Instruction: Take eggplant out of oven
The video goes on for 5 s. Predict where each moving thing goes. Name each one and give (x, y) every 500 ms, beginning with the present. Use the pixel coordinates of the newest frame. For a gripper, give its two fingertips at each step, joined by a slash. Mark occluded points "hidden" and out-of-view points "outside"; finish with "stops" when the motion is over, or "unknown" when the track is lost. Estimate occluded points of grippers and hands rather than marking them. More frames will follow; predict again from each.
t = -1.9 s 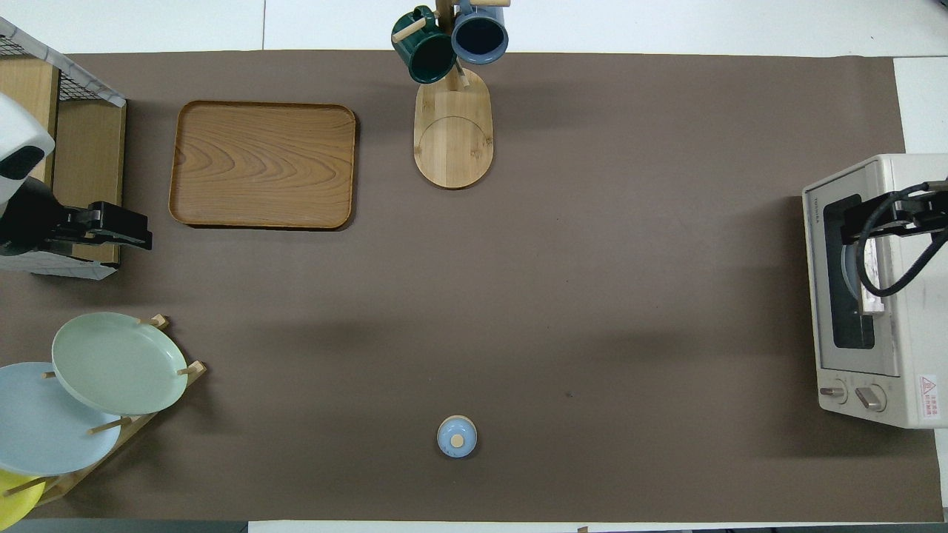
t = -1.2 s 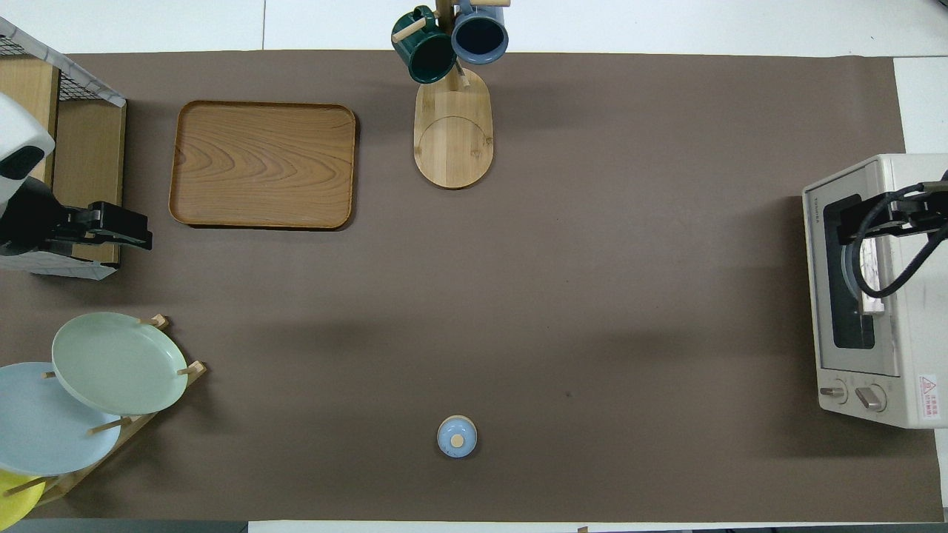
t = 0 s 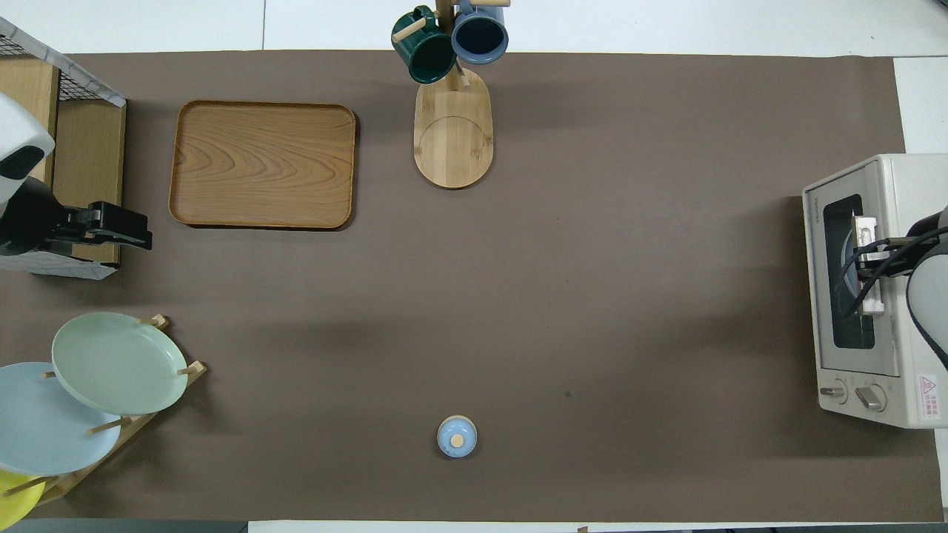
toaster oven door: (850, 269) (832, 270) (780, 274) (767, 278) stops
light blue plate: (892, 262) (892, 262) hidden hidden hidden hidden (840, 259) hidden (675, 262) (546, 272) (476, 285)
dark purple eggplant: hidden hidden hidden hidden hidden hidden hidden hidden hidden (507, 272) (481, 282)
robot's left gripper: (143, 238)/(68, 245) (143, 238)/(68, 245) (143, 238)/(68, 245) (143, 238)/(68, 245) (143, 238)/(68, 245) (143, 238)/(68, 245) (144, 239)/(69, 245) (144, 239)/(70, 245) (137, 229)/(63, 237) (100, 219)/(25, 232) (91, 216)/(17, 230)
robot's right gripper: (867, 272)/(866, 272) (819, 273)/(818, 273) (736, 273)/(736, 273) (709, 270)/(708, 270) (724, 253)/(703, 253) (790, 260)/(754, 258) (795, 269)/(767, 268) (755, 268)/(753, 269) (627, 274)/(625, 275) (448, 283)/(446, 283) (425, 286)/(416, 287)

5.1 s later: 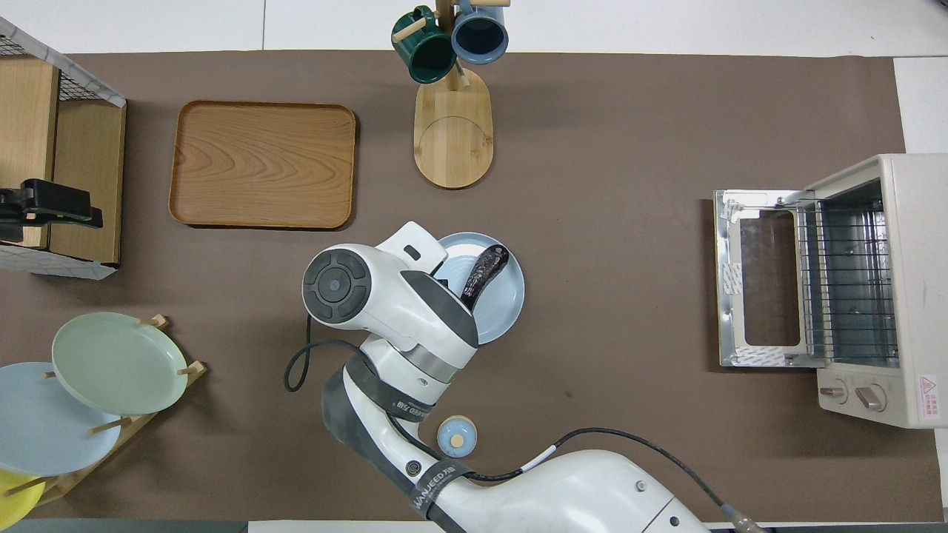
toaster oven door: (767, 278) (767, 278) (767, 278) (767, 278) (777, 277) (845, 269) stops
dark purple eggplant: (476, 284) (474, 287) (474, 287) (474, 287) (474, 287) (465, 282) (414, 252) (362, 222) (311, 192) (261, 163) (250, 151)
robot's left gripper: (91, 215)/(17, 230) (129, 211)/(58, 222) (342, 206)/(279, 223) (471, 234)/(417, 255) (484, 247)/(435, 267) (490, 261)/(444, 276) (479, 266)/(457, 273) (457, 240)/(437, 248) (293, 157)/(269, 164) (237, 140)/(216, 144) (256, 132)/(236, 135)
robot's right gripper: (428, 280)/(416, 280) (553, 230)/(549, 231) (655, 265)/(654, 265) (696, 272)/(695, 272) (720, 266)/(720, 266) (842, 239)/(841, 239) (867, 237)/(866, 238) (898, 229)/(844, 237) (916, 234)/(839, 242) (926, 240)/(846, 242) (925, 241)/(846, 243)

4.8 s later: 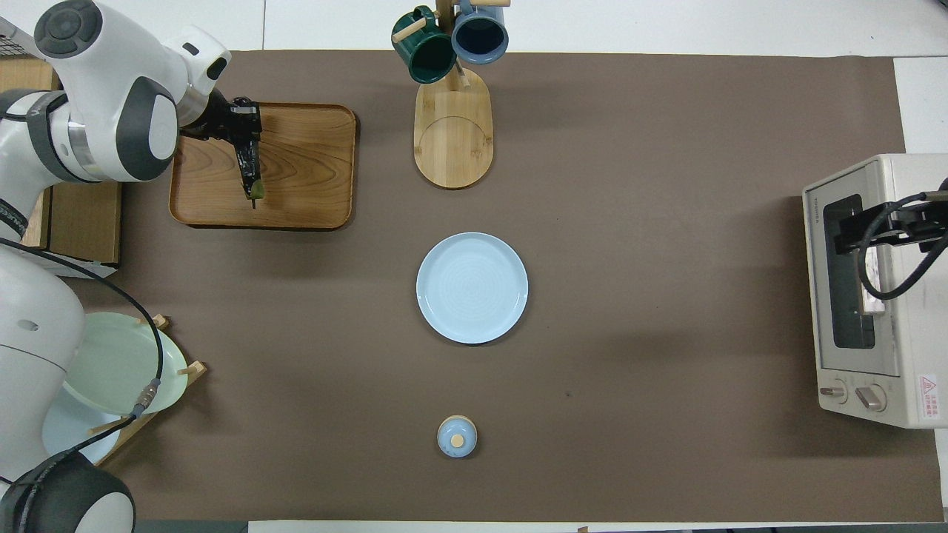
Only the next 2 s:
robot's left gripper: (253, 132)/(233, 135) (260, 130)/(229, 135) (211, 109)/(154, 121) (132, 155)/(56, 170) (147, 237)/(70, 250)

